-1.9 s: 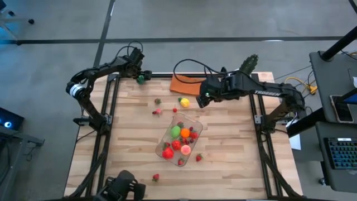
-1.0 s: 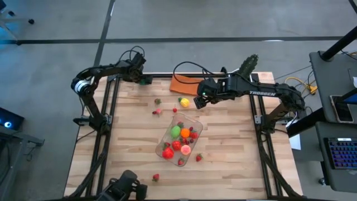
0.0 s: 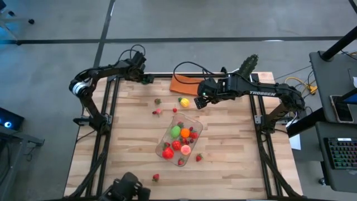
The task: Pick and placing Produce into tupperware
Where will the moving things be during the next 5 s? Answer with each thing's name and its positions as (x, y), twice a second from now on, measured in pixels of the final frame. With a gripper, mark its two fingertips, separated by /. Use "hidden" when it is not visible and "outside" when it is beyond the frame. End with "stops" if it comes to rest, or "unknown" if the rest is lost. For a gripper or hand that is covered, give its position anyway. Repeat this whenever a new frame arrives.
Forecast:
striped toy watermelon: (144, 80) (164, 104) (175, 136) (177, 141) stops
round red toy fruit: (176, 145) (176, 145) (176, 146) (176, 152) stops
robot's left gripper: (142, 81)/(149, 82) (165, 100)/(167, 107) (172, 125)/(175, 136) (175, 134)/(178, 145) (153, 122)/(159, 133) (147, 120)/(152, 131) stops
robot's right gripper: (201, 101)/(211, 97) (205, 103)/(216, 98) (207, 113)/(217, 106) (219, 147)/(226, 135) (206, 162)/(211, 151) (199, 169)/(202, 156) (195, 164)/(200, 153) (194, 161)/(199, 152) (196, 161)/(199, 155) (195, 160)/(198, 155) (197, 152)/(200, 148)

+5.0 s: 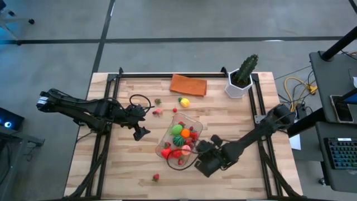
yellow toy pineapple: (184, 102) (184, 102) (184, 102) (184, 102) (184, 102) (184, 102) (184, 102) (185, 102) (186, 106) (188, 121) (190, 135)
robot's left gripper: (145, 120)/(150, 131) (146, 120)/(151, 131) (146, 119)/(151, 130) (151, 120)/(156, 131) (150, 120)/(158, 128) (143, 99)/(152, 107) (143, 97)/(152, 105) stops
robot's right gripper: (197, 152)/(200, 148) (183, 138)/(187, 134) (185, 124)/(193, 118) (191, 107)/(199, 101) (193, 105)/(199, 98) (184, 105)/(189, 98) (183, 106)/(188, 99) (184, 107)/(188, 100) (183, 104)/(186, 99) (183, 115)/(186, 109) (184, 127)/(188, 120)

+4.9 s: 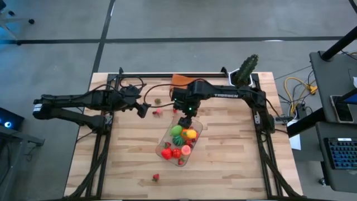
robot's left gripper: (141, 96)/(150, 104) (135, 97)/(143, 107) (149, 91)/(156, 102) (149, 89)/(158, 97) (145, 92)/(155, 98) (154, 97)/(160, 105) (152, 95)/(155, 106) (156, 93)/(156, 104) (157, 94)/(156, 103) (158, 96)/(157, 105) (159, 97)/(157, 105)
robot's right gripper: (185, 127)/(188, 120) (181, 97)/(188, 88) (199, 81)/(208, 74) (204, 78)/(212, 72) (205, 77)/(213, 71) (205, 77)/(213, 71) (204, 78)/(212, 72) (205, 78)/(212, 72) (202, 80)/(208, 73) (200, 83)/(205, 75) (198, 81)/(204, 74)

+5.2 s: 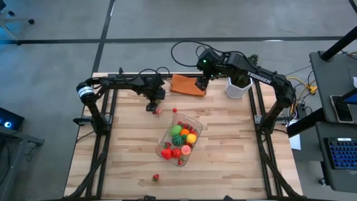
green and purple toy fruit: (158, 100) (158, 99) hidden (171, 116) (179, 128) (182, 125) stops
robot's left gripper: (159, 97)/(157, 105) (157, 98)/(157, 102) (167, 93)/(167, 97) (171, 116)/(170, 120) (179, 126)/(180, 131) (174, 131)/(180, 137) (144, 114)/(152, 118) (137, 115)/(144, 118) (155, 107)/(158, 116) (168, 104)/(168, 111) (175, 105)/(174, 110)
robot's right gripper: (198, 81)/(204, 73) (199, 80)/(204, 73) (201, 76)/(208, 70) (204, 81)/(211, 76) (206, 100)/(212, 93) (207, 102)/(212, 94) (197, 108)/(202, 100) (176, 100)/(182, 95) (181, 87)/(188, 82) (196, 82)/(205, 77) (200, 82)/(210, 77)

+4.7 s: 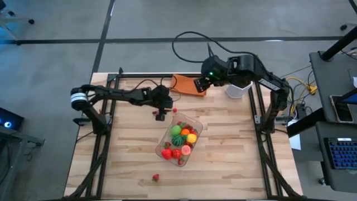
small red toy cherry: (175, 110) (175, 110) (174, 110) (174, 111) hidden (177, 103) (180, 117) (183, 129) stops
robot's left gripper: (172, 105)/(171, 110) (174, 107)/(173, 112) (176, 108)/(175, 113) (176, 109)/(175, 114) (175, 109)/(174, 112) (174, 95)/(174, 99) (183, 118)/(183, 122) (184, 125)/(185, 129) (176, 124)/(179, 131) (145, 108)/(150, 116) (151, 105)/(157, 111)

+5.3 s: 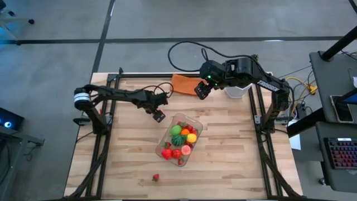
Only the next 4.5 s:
small pink toy peach: hidden hidden hidden hidden (174, 123) (185, 143) stops
robot's left gripper: (151, 108)/(157, 114) (156, 108)/(162, 114) (159, 110)/(162, 113) (159, 110)/(161, 111) (178, 123)/(179, 126) (172, 125)/(176, 131) (152, 107)/(156, 113) (151, 110)/(157, 114) (153, 112)/(156, 115) (156, 111)/(158, 113)

